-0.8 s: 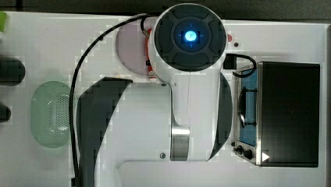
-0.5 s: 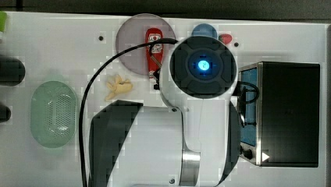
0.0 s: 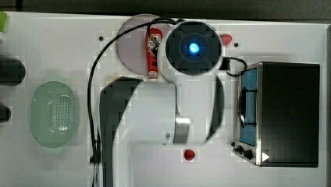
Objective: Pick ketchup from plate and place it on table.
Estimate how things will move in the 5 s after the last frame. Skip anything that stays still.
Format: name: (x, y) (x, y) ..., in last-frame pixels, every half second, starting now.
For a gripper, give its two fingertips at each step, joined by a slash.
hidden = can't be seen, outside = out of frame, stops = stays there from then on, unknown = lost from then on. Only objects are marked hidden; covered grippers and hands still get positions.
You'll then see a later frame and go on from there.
red ketchup bottle: (154, 52) hidden hidden hidden (153, 49) (152, 47) (154, 46) (158, 48) (162, 52) hidden hidden
gripper: (186, 83)/(164, 60) (171, 68)/(149, 54) (165, 60)/(143, 55) (168, 59)/(147, 56) (168, 57)/(147, 55) (165, 49)/(149, 47) (166, 49)/(152, 47) (172, 56)/(155, 54) (180, 64)/(159, 61) (184, 104)/(168, 99) (185, 114)/(168, 108)

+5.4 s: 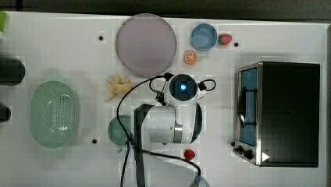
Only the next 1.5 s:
gripper: (186, 108)/(165, 101) (190, 105)/(170, 90) (199, 99)/(175, 74) (199, 108)/(174, 81)

